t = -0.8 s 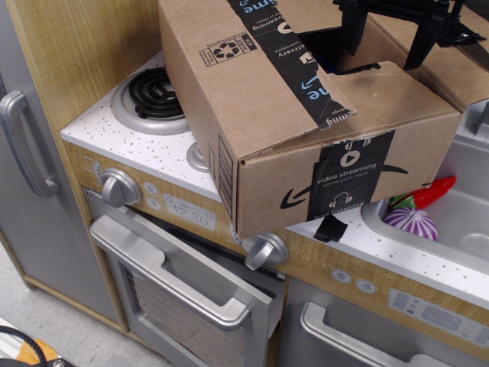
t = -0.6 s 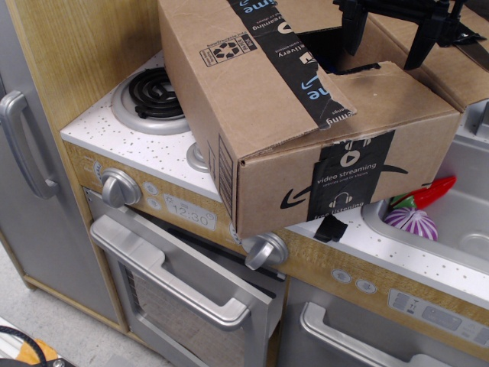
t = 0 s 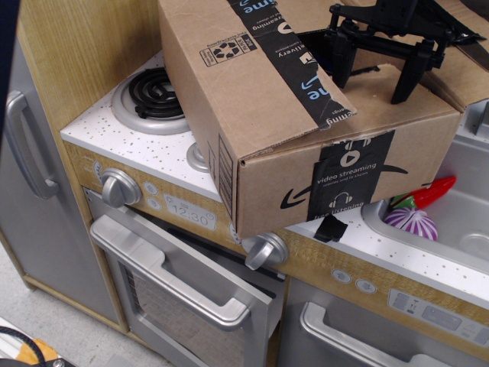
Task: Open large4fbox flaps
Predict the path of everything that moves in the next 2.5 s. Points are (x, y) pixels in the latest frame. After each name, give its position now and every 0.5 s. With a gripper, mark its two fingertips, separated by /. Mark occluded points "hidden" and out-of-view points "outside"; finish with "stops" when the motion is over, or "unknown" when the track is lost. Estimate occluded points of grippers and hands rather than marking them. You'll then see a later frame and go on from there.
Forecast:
cardboard box flap with black tape: (241, 55) (241, 53) (239, 45) (232, 37) (213, 32) (176, 50)
black robot gripper: (338, 88)/(395, 103) (320, 84)/(372, 105) (306, 62)/(354, 89) (284, 41)/(329, 74) (237, 31)/(280, 65) (176, 32)/(232, 63)

